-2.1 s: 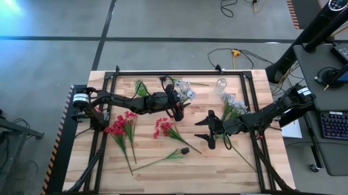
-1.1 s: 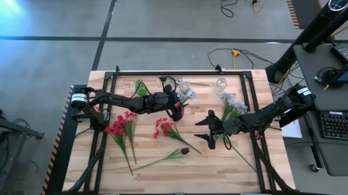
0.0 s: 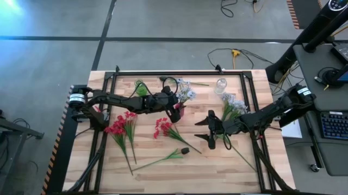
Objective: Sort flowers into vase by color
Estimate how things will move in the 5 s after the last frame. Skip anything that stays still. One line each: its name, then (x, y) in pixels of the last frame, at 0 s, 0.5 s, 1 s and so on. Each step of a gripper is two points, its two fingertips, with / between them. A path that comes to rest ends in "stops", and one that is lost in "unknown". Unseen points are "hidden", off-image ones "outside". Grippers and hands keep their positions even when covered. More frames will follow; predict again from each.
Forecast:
robot's left gripper: (182, 98)/(185, 106) (180, 99)/(183, 107) (178, 100)/(181, 108) (173, 101)/(176, 108) (167, 104)/(170, 112) (165, 105)/(168, 113) (161, 106)/(163, 116) (157, 103)/(160, 113) stops
robot's right gripper: (194, 134)/(195, 125) (194, 134)/(195, 125) (194, 134)/(195, 125) (194, 134)/(195, 125) (194, 134)/(195, 125) (193, 134)/(194, 125) (196, 133)/(198, 125) (208, 136)/(213, 130) (223, 144)/(229, 139) (227, 144)/(232, 139) (225, 145)/(228, 141)

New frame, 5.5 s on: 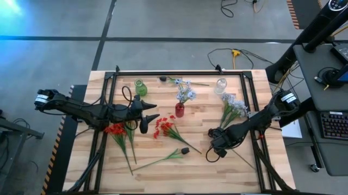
black tulip: (228, 146) (223, 134) (218, 121) (215, 108) (219, 93) (221, 80) (224, 66) (229, 59) (228, 60) stops
robot's right gripper: (226, 143)/(226, 143) (224, 143)/(224, 143) (216, 125)/(216, 125) (215, 108)/(215, 107) (218, 92)/(219, 92) (218, 77)/(218, 77) (219, 63)/(219, 63) (229, 57)/(229, 57) (227, 59)/(227, 59) stops

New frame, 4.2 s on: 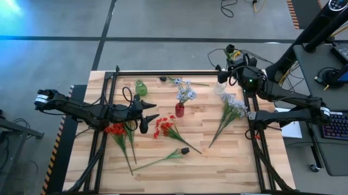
black tulip: (227, 60) (227, 61) (227, 61) (226, 63) (224, 66) (221, 68) (220, 69) (219, 70) (219, 71) stops
robot's right gripper: (227, 59)/(228, 59) (227, 59)/(227, 59) (227, 60)/(227, 60) (226, 62)/(227, 62) (223, 65)/(223, 65) (220, 66)/(220, 66) (219, 67)/(219, 67) (218, 68)/(218, 68) (218, 68)/(218, 68) (216, 69)/(220, 67) (217, 69)/(223, 66)

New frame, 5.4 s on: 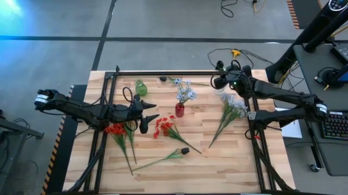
robot's left gripper: (157, 106)/(159, 115) (157, 106)/(159, 115) (158, 113)/(159, 121) (159, 129)/(161, 136) (148, 134)/(154, 140) (134, 145)/(141, 150) (131, 148)/(139, 152) (127, 143)/(134, 146) (129, 143)/(135, 145) (128, 142)/(133, 143) (132, 143)/(132, 144)
robot's right gripper: (222, 70)/(228, 68) (222, 74)/(228, 72) (223, 77)/(230, 75) (219, 90)/(225, 86) (221, 96)/(226, 92) stops

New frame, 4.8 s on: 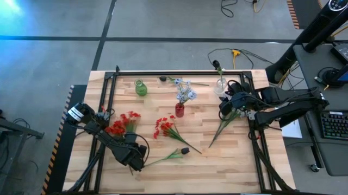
red flower bunch: (131, 130) (137, 131) (137, 129) (141, 120) (147, 110) (146, 98) (148, 95) (174, 131) (178, 145) (158, 142) (156, 106)
robot's left gripper: (130, 143)/(132, 144) (132, 144)/(132, 144) (130, 142)/(130, 142) (135, 136)/(135, 136) (139, 125)/(139, 125) (139, 112)/(139, 112) (138, 107)/(138, 107) (159, 131)/(159, 131) (168, 141)/(168, 141) (161, 141)/(161, 141) (157, 112)/(157, 112)
robot's right gripper: (220, 97)/(225, 93) (220, 97)/(225, 93) (220, 97)/(225, 93) (220, 98)/(225, 93) (220, 98)/(225, 94) (221, 98)/(226, 94) (220, 98)/(225, 94) (218, 98)/(223, 93) (215, 108)/(218, 102) (213, 122)/(216, 114) (206, 130)/(208, 122)

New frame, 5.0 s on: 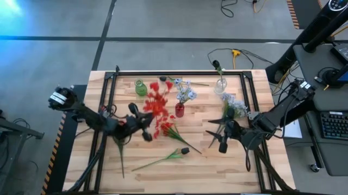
red flower bunch: (156, 106) (151, 82) (139, 69) (135, 60) (135, 57) (136, 58) (136, 59) stops
robot's left gripper: (157, 112)/(157, 112) (151, 92)/(151, 92) (141, 79)/(141, 79) (137, 71)/(137, 71) (136, 69)/(136, 69) (137, 69)/(137, 69) (137, 71)/(137, 71) stops

